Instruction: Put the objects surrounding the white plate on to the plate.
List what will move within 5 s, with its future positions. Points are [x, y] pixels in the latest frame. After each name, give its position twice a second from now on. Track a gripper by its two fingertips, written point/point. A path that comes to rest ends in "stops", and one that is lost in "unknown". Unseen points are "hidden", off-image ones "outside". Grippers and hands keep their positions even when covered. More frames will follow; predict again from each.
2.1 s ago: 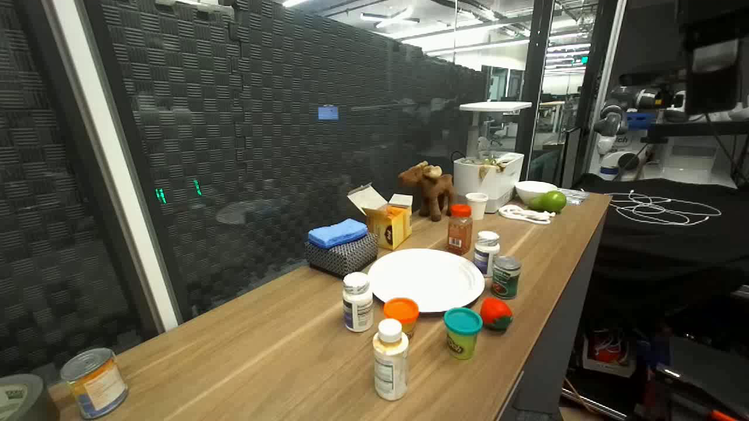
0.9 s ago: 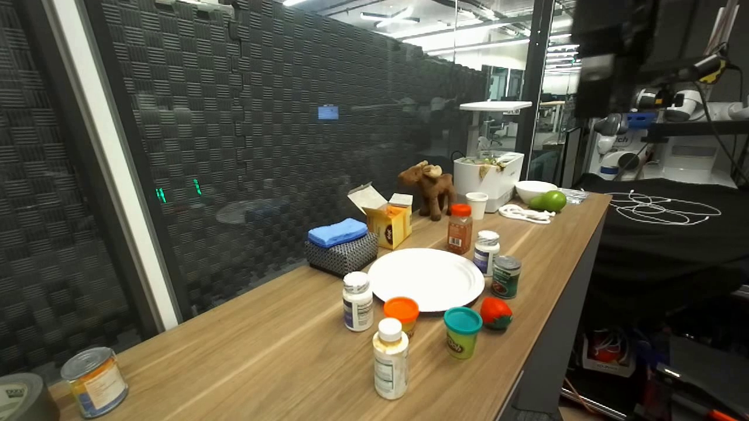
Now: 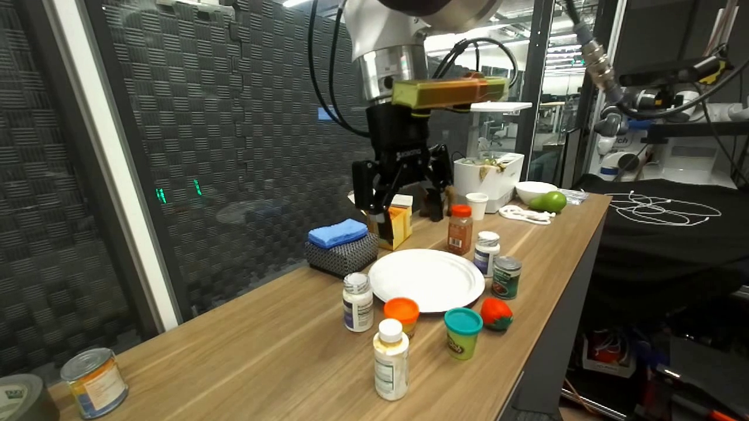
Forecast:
short white pill bottle with blue label: [358, 302] [358, 302] [358, 302] [358, 302] [357, 297] [358, 249] [389, 221] [407, 223] [406, 241] [404, 249] [404, 253]
gripper: [436, 218]/[391, 237] [403, 247]/[357, 268] [392, 262]/[347, 283] [390, 274]/[347, 296] [376, 288]/[353, 300] [364, 237]/[339, 245] [409, 213]/[387, 218] [427, 216]/[406, 221] [421, 235]/[400, 240] [420, 245]/[399, 250] [419, 226]/[378, 236]

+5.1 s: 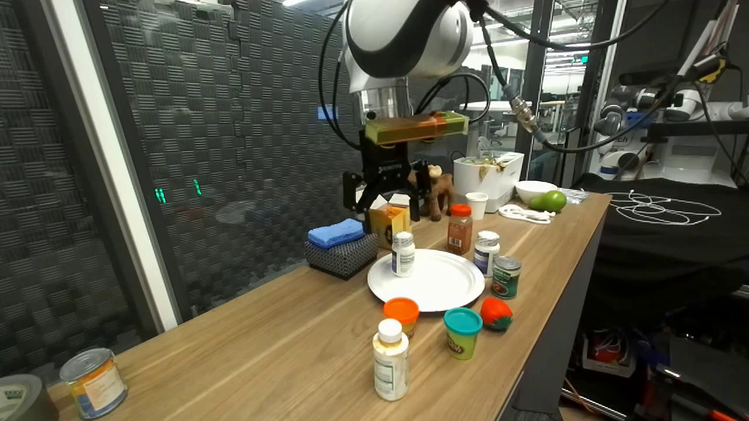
tall white bottle with yellowish label: [391, 360] [391, 360] [391, 360] [391, 360] [391, 360] [393, 359] [395, 358] [396, 355] [383, 336] [333, 249] [355, 216]
gripper: [415, 221]/[372, 233] [406, 220]/[354, 246] [411, 228]/[362, 253] [399, 263]/[350, 291] [418, 282]/[368, 315] [429, 292]/[383, 330] [418, 306]/[380, 338] [410, 325]/[396, 338] [398, 311]/[383, 323] [349, 221]/[327, 223] [368, 197]/[350, 196]

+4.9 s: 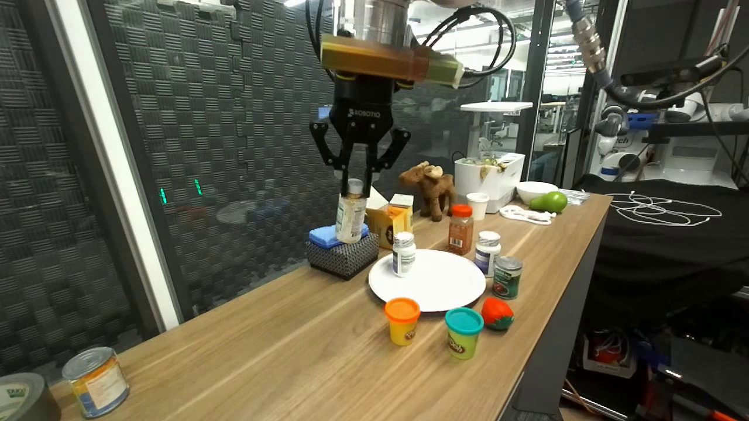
tall white bottle with yellowish label: [351, 213] [379, 239] [385, 254] [387, 258] stops
Play-Doh tub with orange lid: [401, 320] [401, 320] [401, 320] [401, 320] [401, 320] [401, 320] [401, 320] [401, 320] [401, 320] [398, 319] [383, 284]
gripper: [365, 195]/[346, 194] [387, 224]/[371, 225] [392, 239]/[377, 240] [395, 247]/[381, 248] [395, 247]/[380, 248] [399, 245]/[358, 246] [407, 262]/[354, 266] [428, 294]/[374, 301] [429, 309]/[374, 319] [416, 318]/[383, 325] [400, 288]/[367, 291]

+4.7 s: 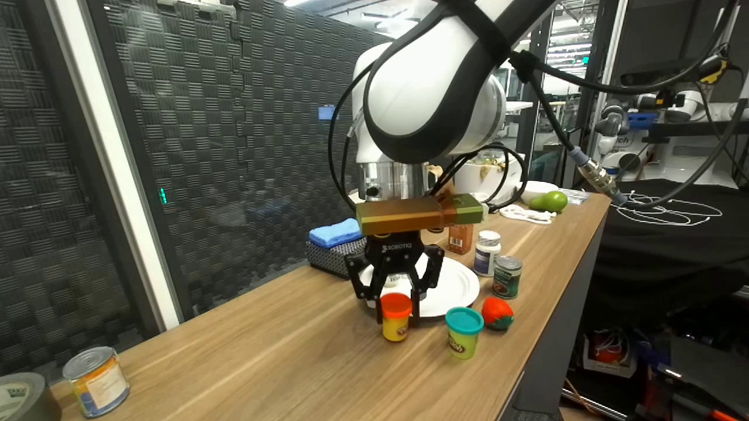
Play-Doh tub with orange lid: [396, 317] [379, 271] [394, 264] [394, 274] [393, 280] stops
gripper: [413, 315]/[381, 321] [396, 272]/[364, 273] [411, 266]/[381, 265] [412, 276]/[384, 276] [407, 281]/[380, 283] [414, 278]/[374, 282] [435, 277]/[385, 285] [482, 315]/[433, 334] [489, 342]/[440, 365] [480, 302]/[430, 317] [491, 295]/[441, 313]

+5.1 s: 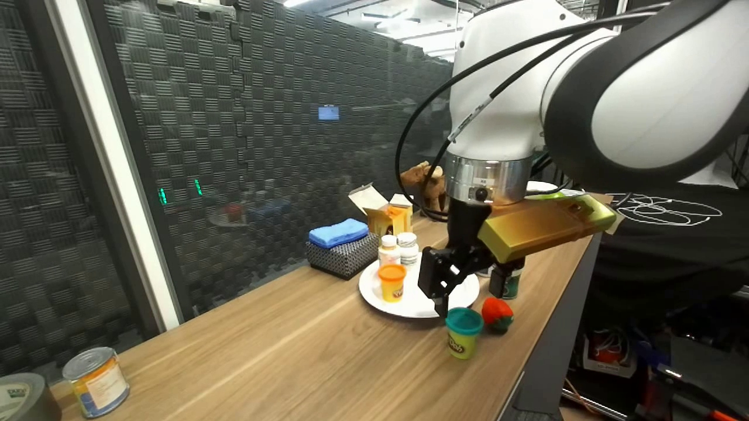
Play-Doh tub with teal lid: [462, 332] [462, 332] [462, 332] [459, 329] [457, 327] [453, 322] [445, 285] [435, 275] [428, 289] [426, 293] [424, 294]
gripper: [492, 294]/[442, 313] [480, 303]/[431, 322] [478, 306]/[429, 326] [492, 322]/[444, 345] [469, 336]/[444, 348] [466, 323]/[440, 334] [459, 286]/[433, 294] [445, 275]/[422, 281] [440, 298]/[418, 305] [437, 299]/[415, 306] [439, 298]/[411, 308]

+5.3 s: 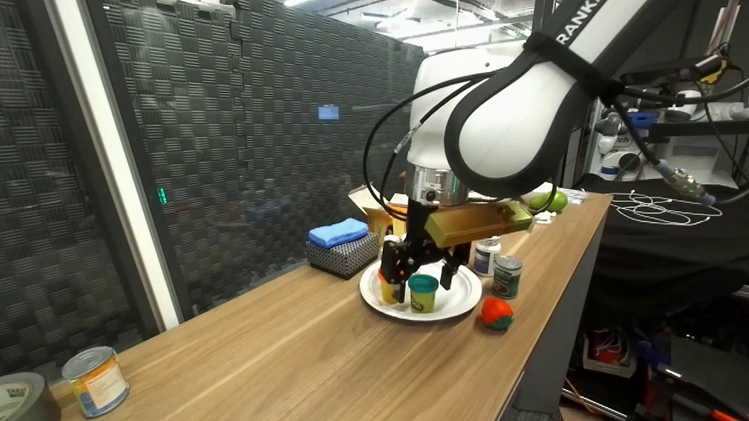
red and green toy strawberry: [496, 313] [496, 313] [496, 313] [496, 313] [496, 313] [496, 313] [498, 314] [501, 314] [498, 310] [472, 283] [438, 246]
gripper: [442, 288]/[401, 301] [470, 299]/[422, 307] [493, 275]/[444, 275] [522, 280]/[472, 283] [535, 297]/[485, 303] [513, 298]/[467, 303] [519, 309]/[473, 317] [516, 322]/[488, 328] [513, 323]/[488, 328] [484, 292]/[458, 296] [443, 252]/[417, 251]

